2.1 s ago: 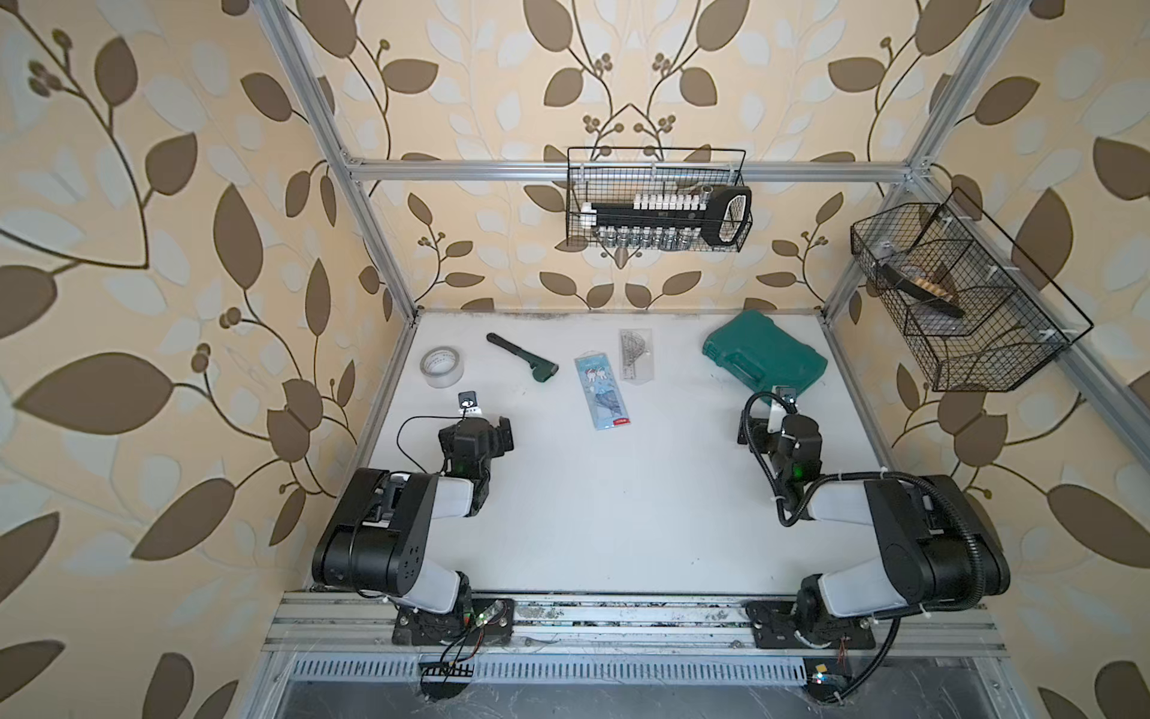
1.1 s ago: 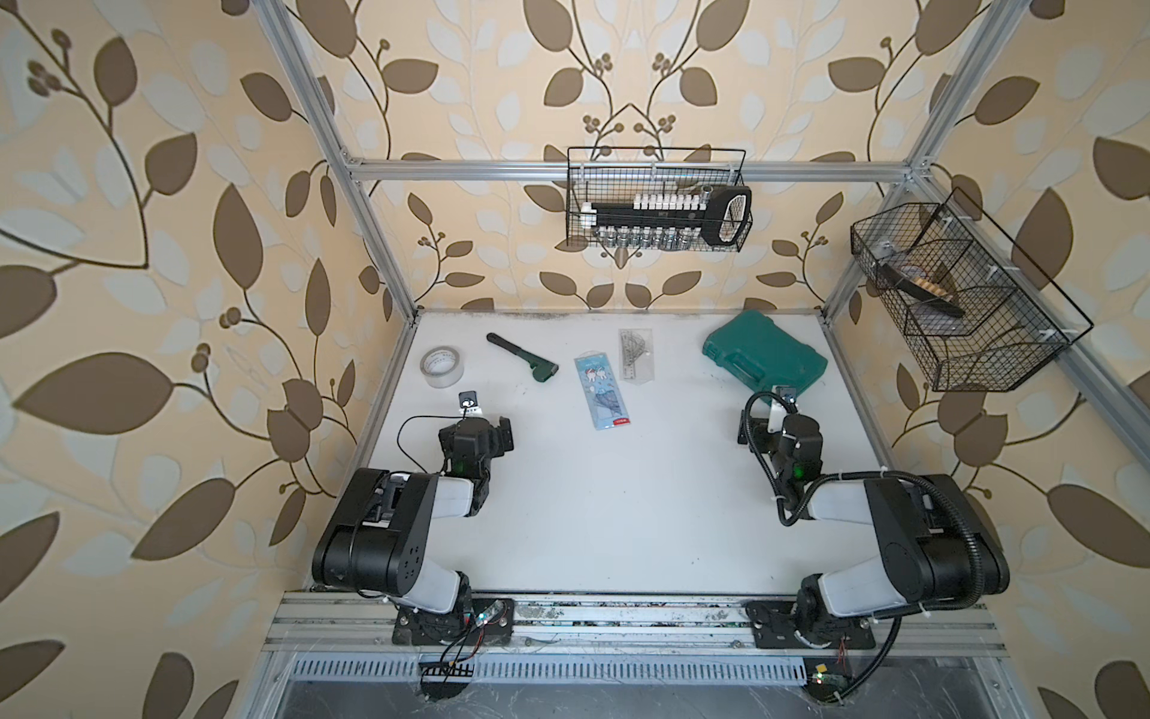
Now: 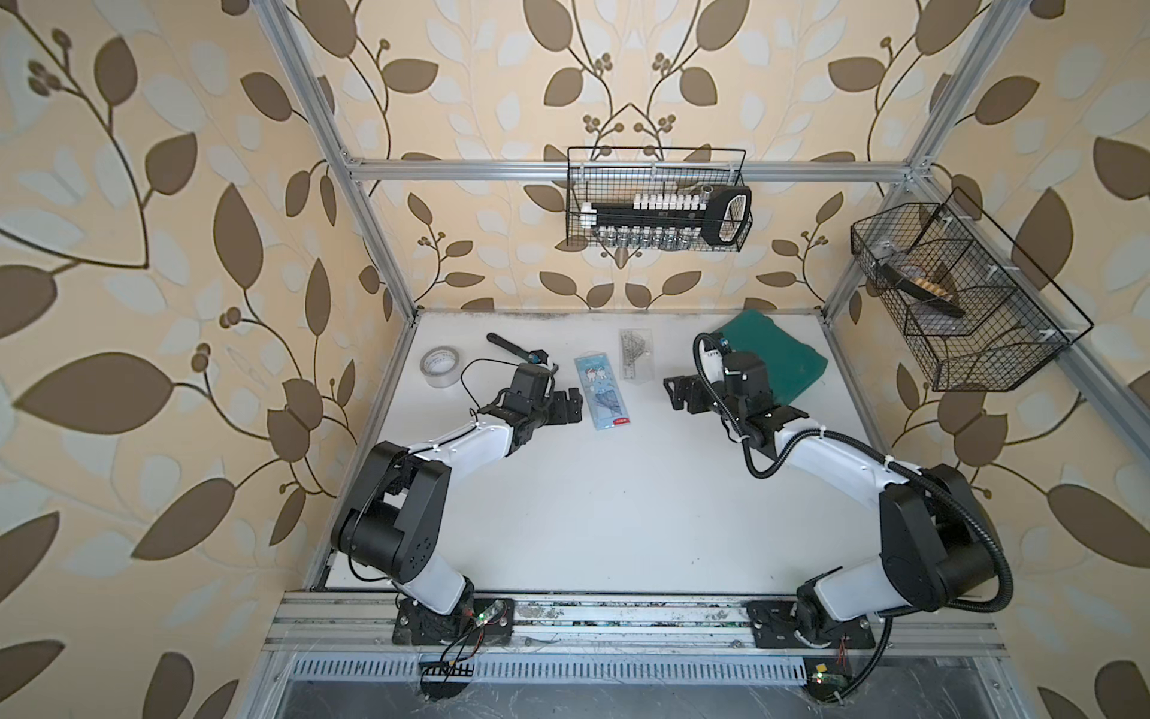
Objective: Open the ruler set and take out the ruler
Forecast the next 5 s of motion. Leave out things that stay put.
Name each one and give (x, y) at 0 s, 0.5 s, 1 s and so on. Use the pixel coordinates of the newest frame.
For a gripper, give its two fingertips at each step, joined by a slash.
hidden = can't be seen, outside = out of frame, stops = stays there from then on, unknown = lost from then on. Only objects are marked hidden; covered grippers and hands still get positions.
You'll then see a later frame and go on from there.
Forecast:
blue ruler set pouch: (602, 392) (602, 392) (602, 392) (602, 392) (604, 388) (604, 387) (606, 388) (613, 377) (618, 375) stops
clear 45-degree set square: (606, 399) (606, 399) (606, 399) (606, 399) (606, 395) (606, 394) (608, 395) (613, 386) (618, 384) stops
clear 30-60-degree set square: (606, 403) (606, 403) (606, 403) (606, 402) (606, 399) (606, 397) (608, 398) (613, 390) stops
robot's left gripper: (541, 403)/(581, 400) (566, 412)/(596, 406) (578, 416)/(601, 409) (584, 411)/(603, 405) (590, 407)/(604, 401) (601, 407)/(607, 404) (603, 412)/(604, 411) (606, 405)/(607, 405) stops
robot's right gripper: (666, 382)/(701, 376) (632, 393)/(657, 393) (625, 400)/(634, 402) (623, 404)/(624, 404) (622, 403)/(624, 403) (622, 403)/(624, 403) (623, 400)/(631, 402) (626, 401)/(641, 407) (623, 382)/(631, 386) (622, 378)/(625, 380) (622, 380)/(622, 380)

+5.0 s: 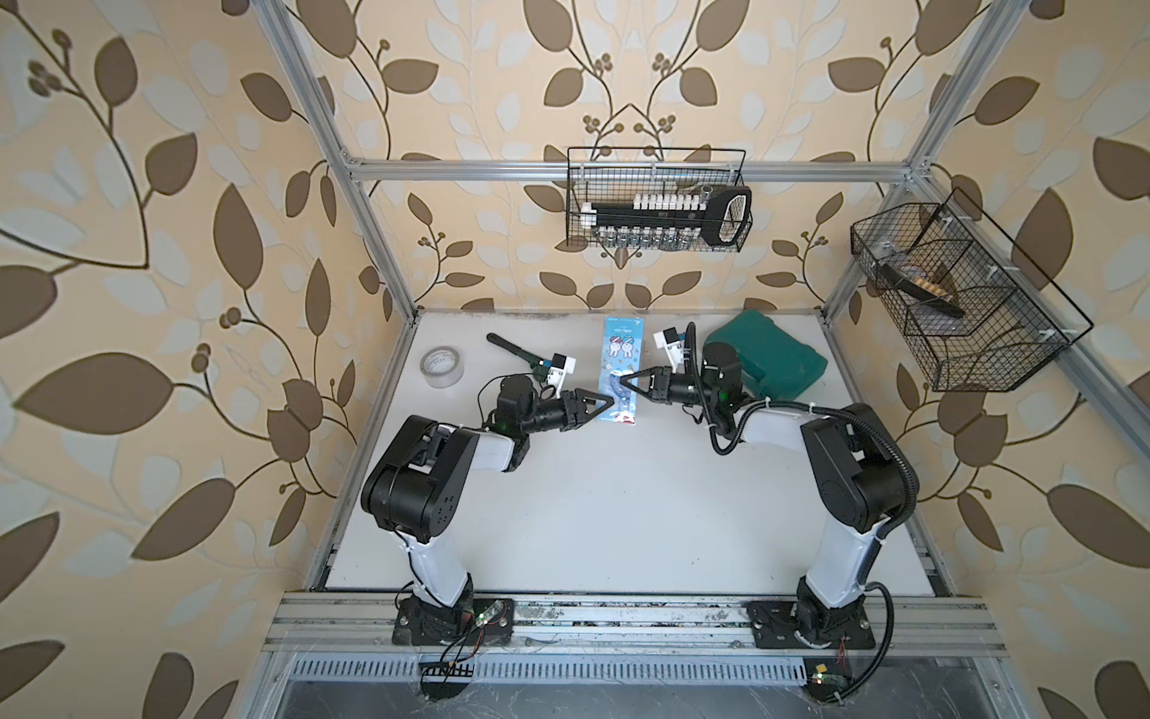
robot's left gripper: (607, 405)/(613, 401) (565, 382)/(592, 382) (574, 400)/(604, 407) (579, 413)/(608, 421) (581, 394)/(602, 399) (583, 394)/(607, 401) (584, 391)/(601, 396) (594, 385)/(603, 388) (601, 387)/(602, 387) (592, 385)/(593, 386) (580, 385)/(581, 385)

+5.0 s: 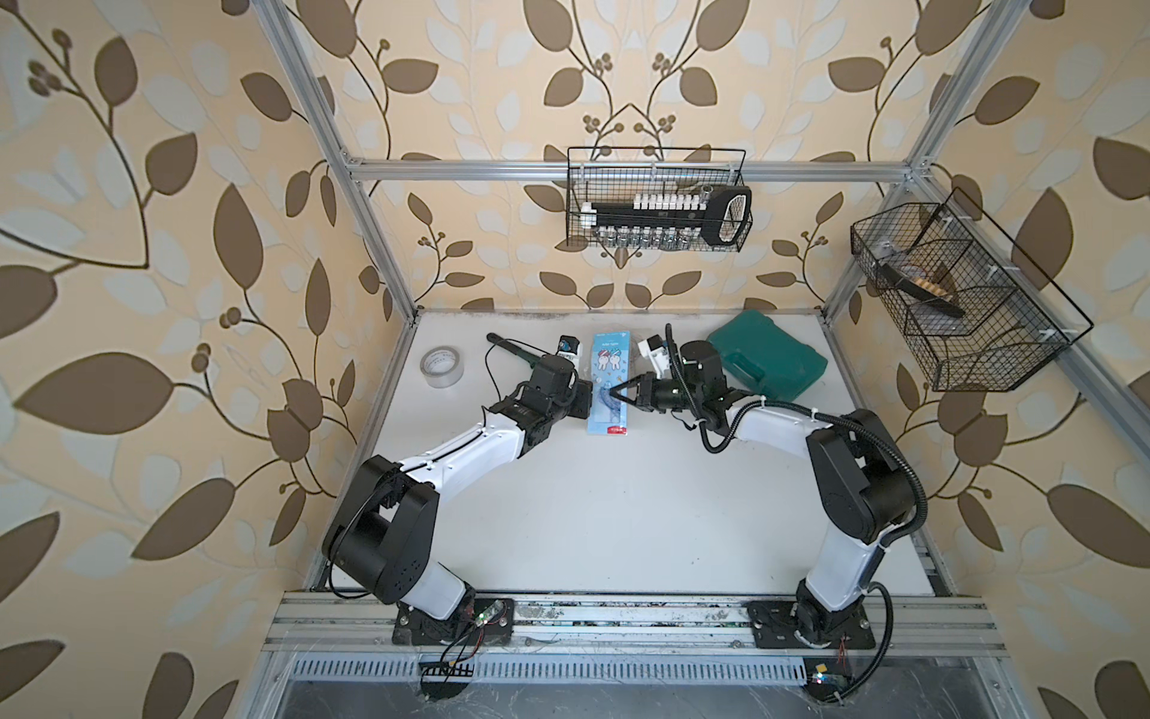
blue ruler set pouch: (609, 383) (612, 383) (613, 383) (613, 383) (613, 383) (609, 385) (593, 391) (576, 398) stops
clear 45-degree set square: (609, 392) (612, 392) (613, 392) (613, 392) (613, 392) (609, 394) (593, 400) (575, 407) (578, 408) stops
clear 30-60-degree set square: (609, 395) (610, 395) (611, 395) (611, 395) (611, 395) (607, 397) (591, 403) (574, 411) stops
clear protractor: (609, 395) (612, 395) (613, 395) (613, 395) (613, 395) (609, 397) (593, 402) (575, 406) stops
robot's right gripper: (613, 391)/(613, 392) (614, 391)/(615, 391) (614, 391)/(615, 392) (614, 392)/(615, 392) (614, 392)/(615, 392) (614, 392)/(615, 392) (612, 388)/(620, 393) (620, 392)/(629, 396) (602, 392)/(602, 392) (583, 386)/(583, 387) (583, 394)/(583, 394)

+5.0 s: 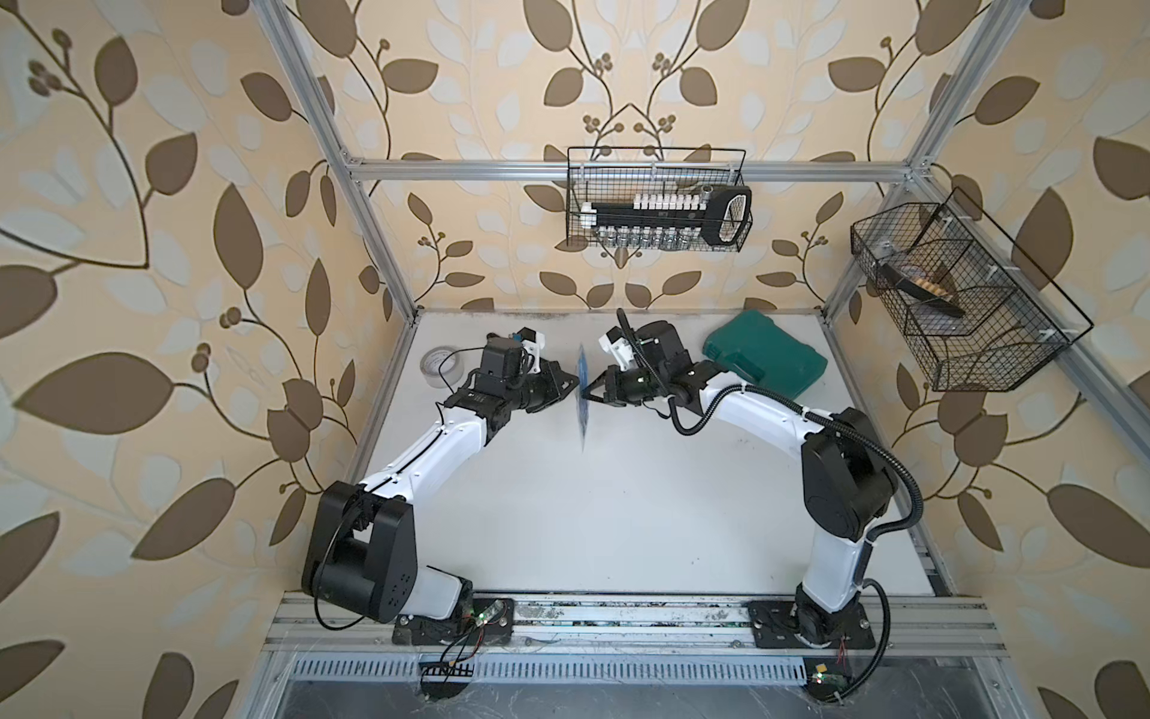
clear 45-degree set square: (584, 406) (584, 408) (584, 411) (584, 412) (588, 412) (595, 410) (611, 394) (649, 387) (667, 425) (665, 441) (667, 446)
robot's right gripper: (583, 394)/(583, 394) (591, 406)/(591, 406) (589, 408)/(592, 408) (584, 410)/(587, 411) (584, 408)/(585, 408) (595, 404)/(595, 404) (613, 378)/(613, 378) (665, 369)/(665, 370) (679, 417)/(680, 417) (676, 431)/(677, 432) (679, 435)/(684, 438)

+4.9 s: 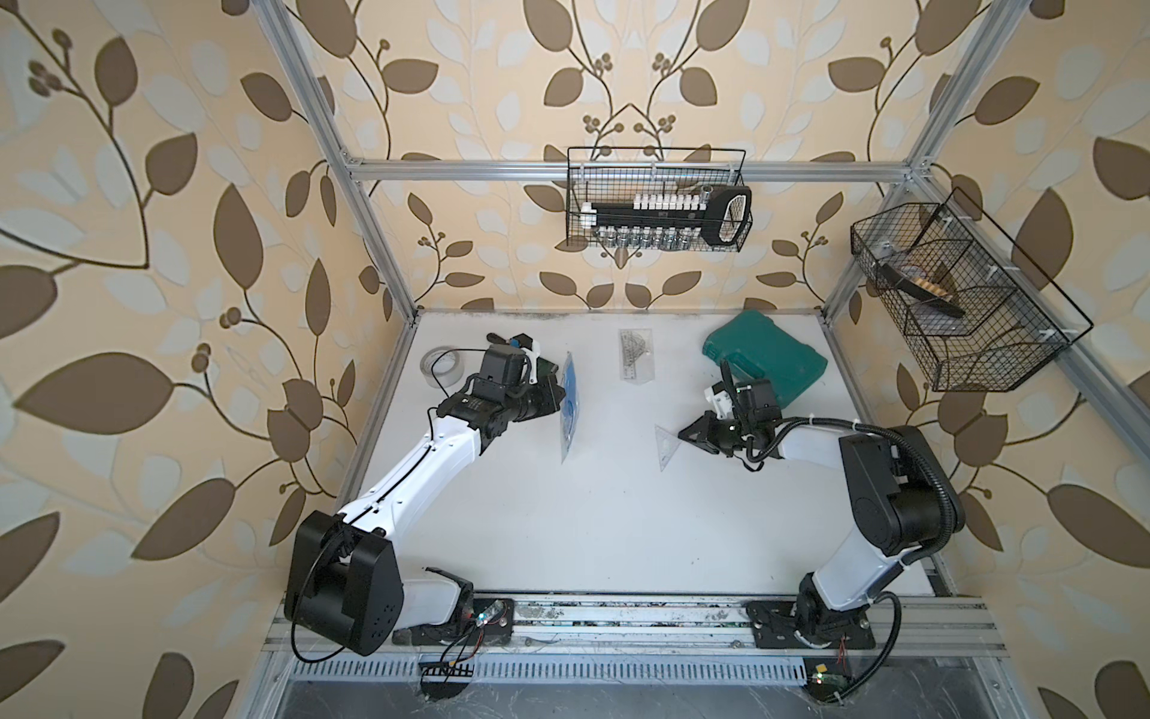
clear 30-60-degree set square: (570, 419) (570, 417) (579, 417) (584, 419) (588, 421) (586, 421) (589, 421) (604, 413) (642, 395) (647, 424) (634, 449)
robot's right gripper: (680, 435)/(682, 437) (671, 411)/(675, 413) (597, 394)/(598, 394) (585, 414)/(586, 414) (584, 414)/(587, 414) (584, 417)/(587, 417) (587, 419)/(587, 419) (604, 399)/(604, 399) (653, 374)/(654, 374) (657, 424)/(657, 424) (646, 449)/(646, 449)

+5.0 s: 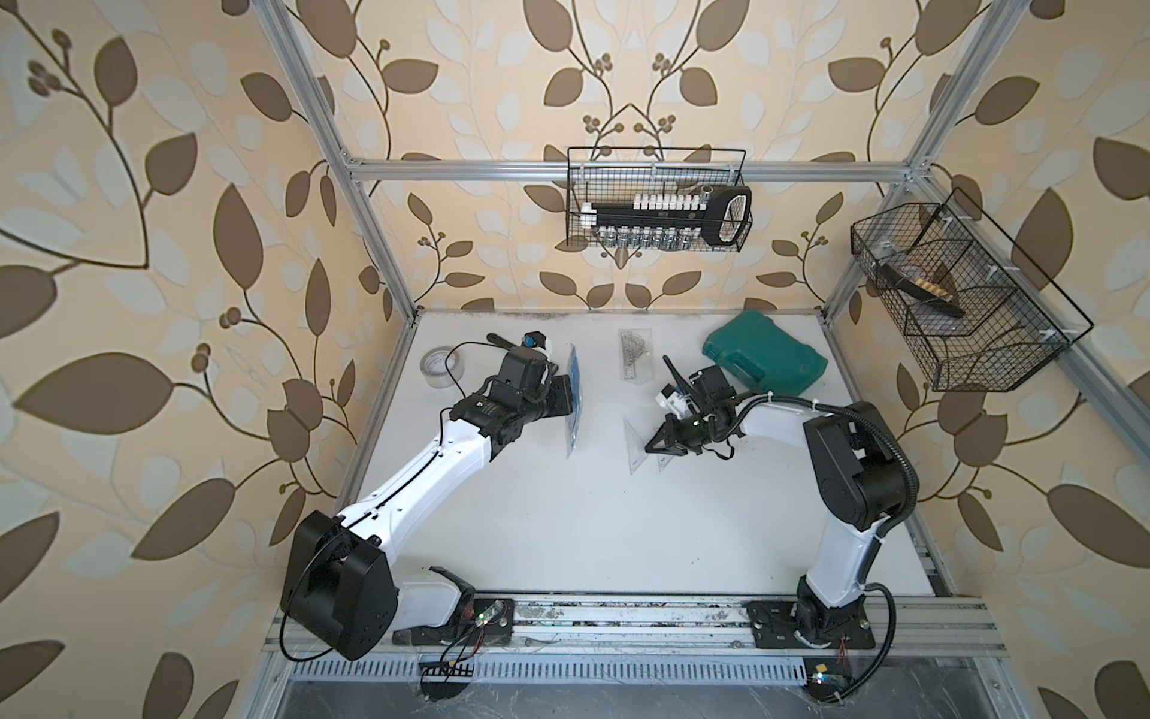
blue ruler set pouch: (573, 399) (571, 397) (573, 396) (580, 395) (586, 398) (593, 401) (595, 401) (598, 399) (596, 396) (574, 388) (555, 385)
clear protractor: (573, 410) (571, 408) (573, 407) (582, 409) (593, 417) (604, 421) (602, 424) (611, 419) (624, 392) (640, 389) (609, 427)
robot's left gripper: (567, 390)/(568, 390) (566, 389)/(568, 389) (567, 387)/(569, 387) (576, 387)/(577, 386) (582, 388)/(584, 388) (586, 390)/(587, 390) (591, 389)/(592, 389) (591, 389)/(593, 389) (590, 388)/(591, 388) (570, 383)/(571, 383) (547, 377)/(549, 376)
robot's right gripper: (646, 449)/(646, 449) (646, 452)/(652, 454) (625, 399)/(627, 398) (585, 405)/(586, 405) (587, 407)/(587, 407) (598, 399)/(602, 399) (597, 409)/(602, 407) (603, 401)/(603, 401) (617, 379)/(618, 379) (654, 368)/(654, 368) (614, 424)/(614, 424)

